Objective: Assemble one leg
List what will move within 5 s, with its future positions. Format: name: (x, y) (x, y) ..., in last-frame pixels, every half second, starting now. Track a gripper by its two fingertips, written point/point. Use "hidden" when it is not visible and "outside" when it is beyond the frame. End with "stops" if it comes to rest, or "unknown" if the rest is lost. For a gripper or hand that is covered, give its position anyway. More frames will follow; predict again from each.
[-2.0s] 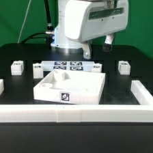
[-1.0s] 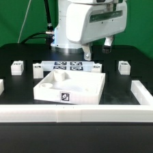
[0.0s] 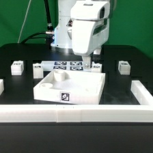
white square tabletop: (72, 86) (72, 86) (72, 86) (72, 87) (70, 87) (71, 88) (76, 90) (87, 91) (103, 92) (108, 93) (107, 93)
gripper: (89, 67)/(95, 61) (80, 74)/(85, 66) (79, 80)/(84, 72) (78, 80)/(82, 75) (80, 78)/(80, 77) (80, 78)/(80, 77) (83, 80)/(83, 79) (85, 80)/(85, 79) (102, 82)/(102, 81) (105, 83)/(104, 82) (105, 85)/(104, 81)

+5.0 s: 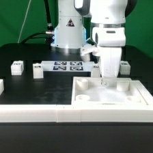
gripper: (105, 85)/(104, 81) (106, 87)/(103, 79) (107, 78)/(106, 71) (112, 69)/(112, 63) (105, 69)/(118, 65) (112, 68)/(131, 65) (113, 67)/(134, 65) (113, 63)/(132, 62) (112, 63)/(131, 63) (115, 64)/(133, 63) (113, 66)/(131, 65)

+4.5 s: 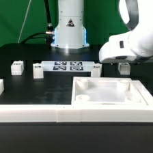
white table leg with tags: (124, 67) (124, 68) (123, 68) (122, 66) (122, 53) (124, 49) (124, 47) (124, 46) (127, 50) (132, 58) (135, 65)
gripper: (115, 64)/(133, 63) (113, 66)/(131, 65) (118, 66)/(126, 66) (117, 64)/(125, 63) (117, 51)/(125, 51) (117, 51)/(126, 50) (119, 48)/(127, 47) (118, 47)/(127, 46) (120, 52)/(129, 51) (124, 60)/(134, 58) (123, 63)/(134, 61)

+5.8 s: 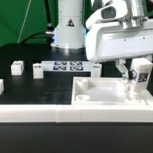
white table leg with tags: (140, 77) (139, 81) (138, 83) (137, 83) (136, 84) stops
gripper: (131, 79)/(142, 77) (130, 83)/(141, 81) (129, 85)/(140, 84) (129, 85)/(140, 83) (122, 86)/(147, 82) (124, 78)/(149, 75) (125, 77)/(150, 73) (122, 77)/(147, 71) (125, 78)/(146, 72) (128, 77)/(140, 74) (129, 76)/(143, 76)

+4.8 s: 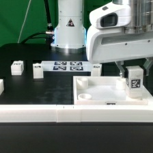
gripper: (128, 77)/(141, 75) (130, 76)/(143, 78) (133, 74)/(143, 78) (128, 72)/(151, 80) (126, 75)/outside (125, 79)/(151, 75) (126, 80)/(146, 76) (130, 79)/(142, 77) (128, 78)/(142, 78) (129, 77)/(140, 80) (132, 77)/(137, 81)

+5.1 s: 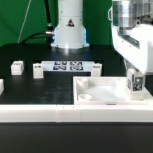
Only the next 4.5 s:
gripper: (132, 77)/(137, 81) (130, 74)/(144, 84) (126, 76)/(152, 82) (126, 78)/outside (120, 81)/(149, 78) (128, 80)/(141, 79) (128, 79)/(142, 80) (129, 78)/(140, 82) (133, 78)/(138, 82) (134, 78)/(136, 82)

